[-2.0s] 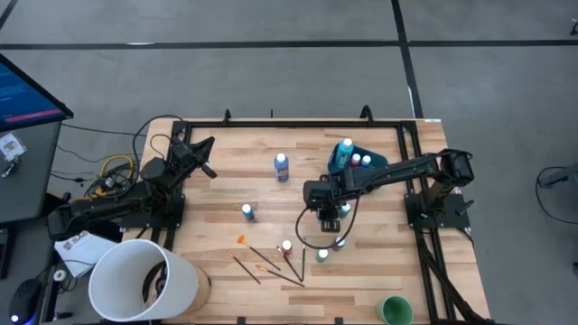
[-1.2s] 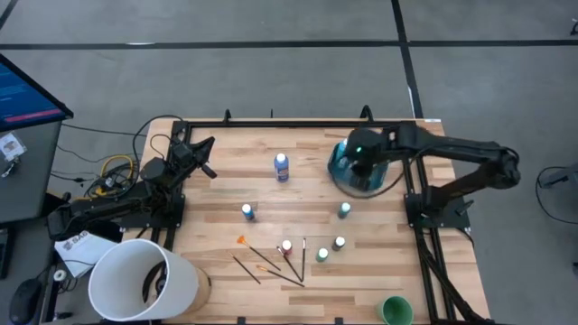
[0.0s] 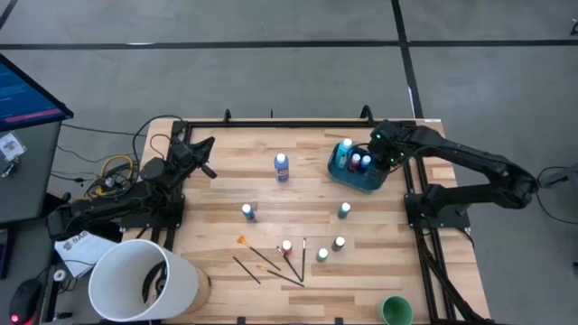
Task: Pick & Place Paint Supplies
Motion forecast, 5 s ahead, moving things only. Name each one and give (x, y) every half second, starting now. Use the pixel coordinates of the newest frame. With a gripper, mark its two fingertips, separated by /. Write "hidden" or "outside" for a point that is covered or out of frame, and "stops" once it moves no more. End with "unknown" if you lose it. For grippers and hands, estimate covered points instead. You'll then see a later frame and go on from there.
right gripper: (374, 167)/(378, 162) (374, 167)/(378, 161) (373, 169)/(379, 159) (365, 164)/(374, 150) (356, 155)/(365, 139) (320, 151)/(326, 136) (286, 160)/(291, 144) (276, 162)/(280, 146) (278, 162)/(282, 146) (279, 163)/(284, 147) (280, 166)/(284, 150)

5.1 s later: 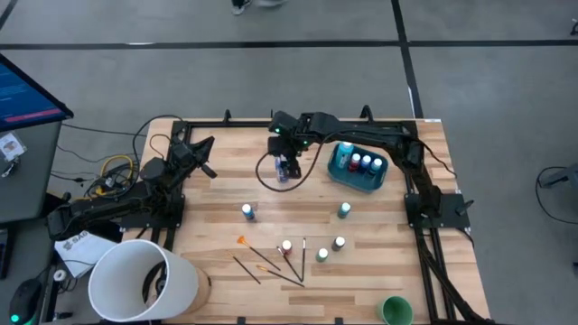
large blue paint bottle: (282, 168) (282, 167) (296, 160) (324, 157) (342, 166) (350, 178) (348, 173) (345, 162) (341, 161) (336, 162) (337, 163)
right gripper: (280, 167)/(284, 151) (280, 165)/(283, 155) (294, 157)/(298, 149) (322, 152)/(326, 144) (341, 162)/(345, 154) (351, 175)/(353, 167) (347, 170)/(350, 162) (344, 161)/(347, 153) (340, 160)/(344, 152) (335, 160)/(339, 152) (336, 162)/(340, 154)

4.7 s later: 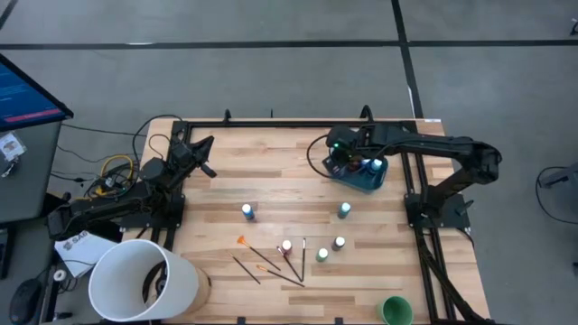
right gripper: (333, 160)/(337, 152) (338, 163)/(341, 155) (337, 165)/(342, 154) (337, 166)/(342, 153) (337, 168)/(342, 151) (329, 165)/(334, 148) (300, 158)/(304, 143) (257, 188)/(258, 171) (236, 209)/(235, 191) (240, 216)/(239, 199) (245, 215)/(245, 203)

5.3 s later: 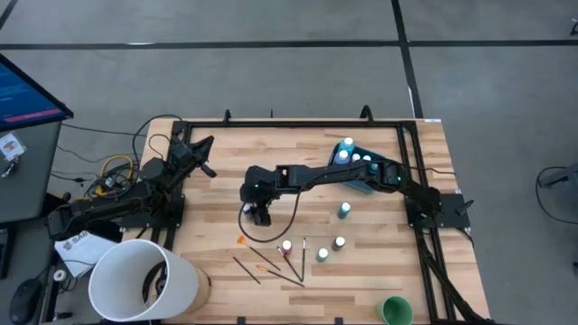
small light blue paint bottle: (249, 213) (274, 198) (294, 185) hidden hidden (352, 174) (352, 173) (352, 172) hidden hidden hidden
right gripper: (247, 213)/(247, 207) (272, 197)/(272, 191) (303, 183)/(304, 176) (353, 176)/(354, 170) (355, 176)/(355, 170) (353, 175)/(353, 168) (353, 173)/(353, 167) (352, 174)/(352, 166) (351, 176)/(351, 165) (350, 179)/(350, 164) (347, 201)/(346, 185)

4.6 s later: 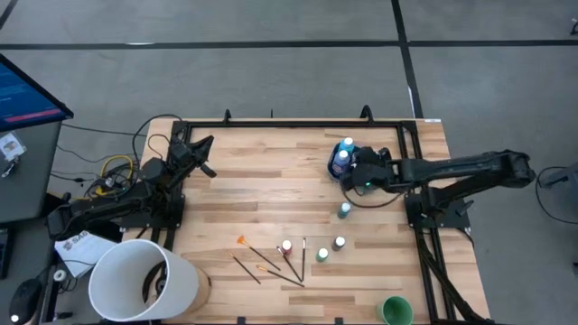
small teal green paint bottle: (344, 210) (344, 210) (344, 210) (343, 210) (344, 209) (345, 208) (346, 208) (347, 207) (352, 193) (371, 176) (370, 175)
right gripper: (350, 180)/(350, 164) (346, 207)/(345, 191) (344, 216)/(343, 200) (345, 214)/(344, 202) (346, 211)/(345, 203) (347, 209)/(346, 202) (348, 209)/(347, 201) (349, 208)/(348, 200) (355, 195)/(354, 187) (376, 177)/(374, 170) (374, 176)/(372, 169)

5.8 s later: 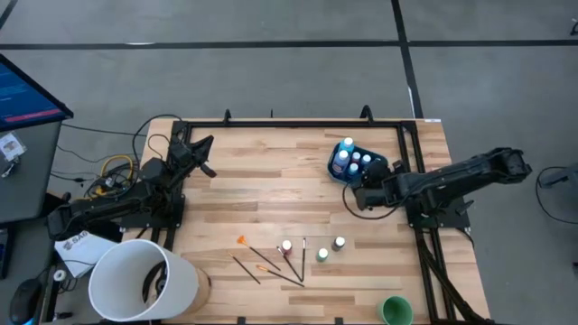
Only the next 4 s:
right gripper: (361, 181)/(360, 174) (365, 177)/(364, 170) (366, 174)/(365, 166) (366, 173)/(365, 166) (366, 173)/(365, 166) (365, 173)/(364, 165) (364, 175)/(363, 164) (363, 178)/(362, 162) (356, 177)/(356, 160)

